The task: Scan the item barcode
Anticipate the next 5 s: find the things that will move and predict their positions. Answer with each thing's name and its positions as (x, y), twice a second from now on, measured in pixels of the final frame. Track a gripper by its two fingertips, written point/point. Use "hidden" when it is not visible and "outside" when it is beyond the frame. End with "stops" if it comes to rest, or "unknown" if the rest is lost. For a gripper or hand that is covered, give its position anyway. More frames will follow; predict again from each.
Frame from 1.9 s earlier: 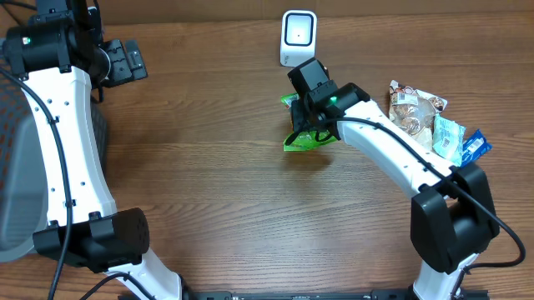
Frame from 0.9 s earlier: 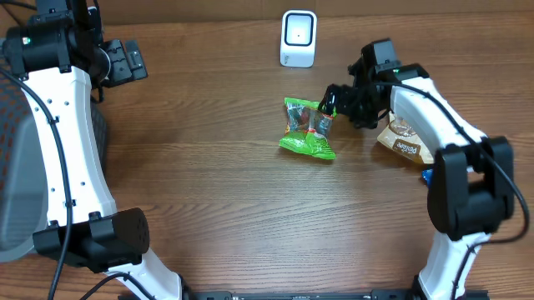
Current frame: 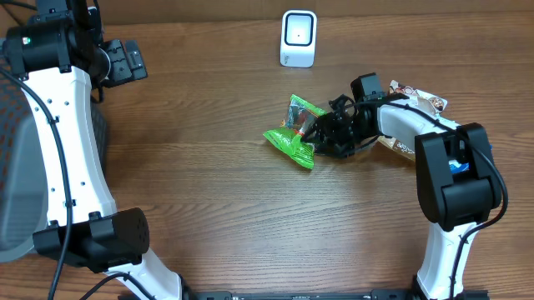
green snack bag: (297, 131) (295, 128) (296, 129) (294, 128) (289, 125) (289, 123) (291, 118) (295, 139) (298, 145) stops
robot's right gripper: (302, 142)/(316, 152) (311, 149)/(311, 149) (289, 149)/(318, 167) (291, 140)/(306, 153) (290, 140)/(303, 151) (279, 144)/(296, 162) (289, 141)/(290, 144) (302, 162)/(302, 162) (314, 154)/(343, 161) (304, 133)/(333, 141) (308, 133)/(331, 140)

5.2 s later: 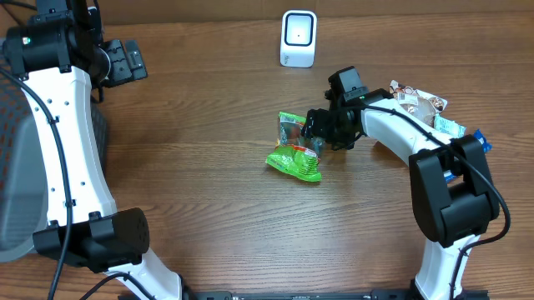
green snack bag: (297, 147) (288, 148) (310, 146) (329, 144) (281, 174) (286, 165) (308, 145) (317, 137) (317, 137) (308, 139) (305, 133)
robot's right gripper: (302, 136)/(328, 142) (302, 139)/(302, 139) (328, 141)/(328, 141) (348, 114)/(348, 114) (287, 146)/(287, 146) (297, 126)/(297, 126) (302, 108)/(312, 104) (342, 97)/(374, 101) (318, 129)/(344, 133) (302, 130)/(318, 135) (303, 140)/(303, 140)

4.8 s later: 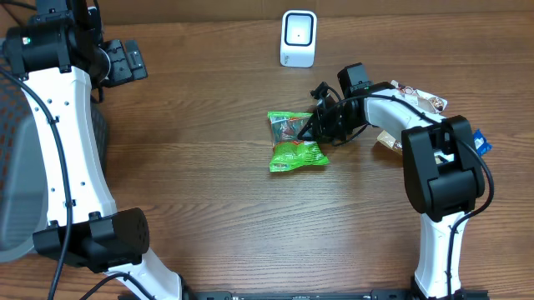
green snack bag: (295, 142) (321, 121) (340, 7) (346, 13) (336, 17) (326, 19) (318, 23) (320, 26) stops
robot's right gripper: (301, 139)/(301, 139) (328, 107)/(328, 107) (350, 20)/(350, 20) (344, 6)/(344, 6) (333, 15)/(334, 15) (319, 20)/(319, 20) (320, 28)/(320, 28) (324, 30)/(324, 30) (324, 26)/(324, 26) stops

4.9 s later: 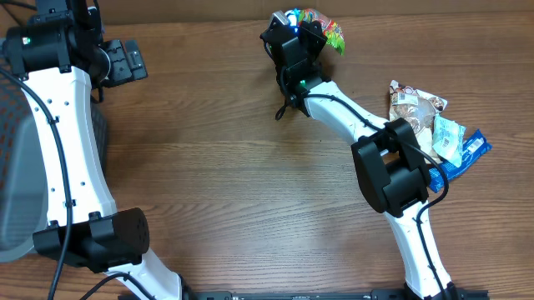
green snack bag: (319, 28) (321, 28) (322, 28) (316, 27) (320, 44) (395, 60) (446, 97) (456, 114) (463, 108) stops
beige and brown snack pouch: (411, 122) (411, 122) (411, 122) (411, 122) (411, 122) (411, 122) (411, 122) (406, 121) (400, 120) stops
robot's right gripper: (319, 26)/(319, 26) (321, 25)/(321, 25) (321, 25)/(321, 25) (320, 19)/(320, 19) (297, 40)/(297, 40) (414, 54)/(414, 54) (470, 98)/(471, 99) (462, 93)/(476, 107) (414, 78)/(450, 83) (398, 84)/(442, 85) (412, 90)/(467, 78)

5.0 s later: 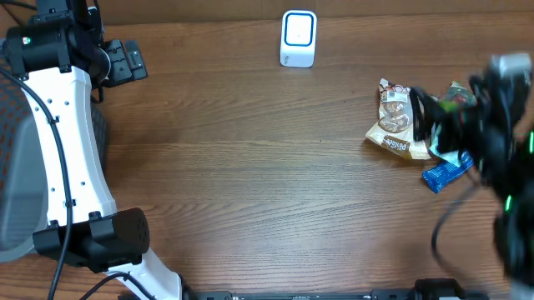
robot's left gripper: (85, 86)/(133, 69) (85, 86)/(133, 69) (85, 86)/(133, 69) (85, 86)/(133, 69) (85, 86)/(133, 69) (86, 99)/(135, 84) (107, 112)/(159, 101) (139, 138)/(191, 142) (145, 164)/(195, 169) (152, 174)/(198, 180) (152, 174)/(198, 180)
robot's right gripper: (412, 90)/(467, 78) (417, 156)/(469, 152) (404, 168)/(450, 165) stops

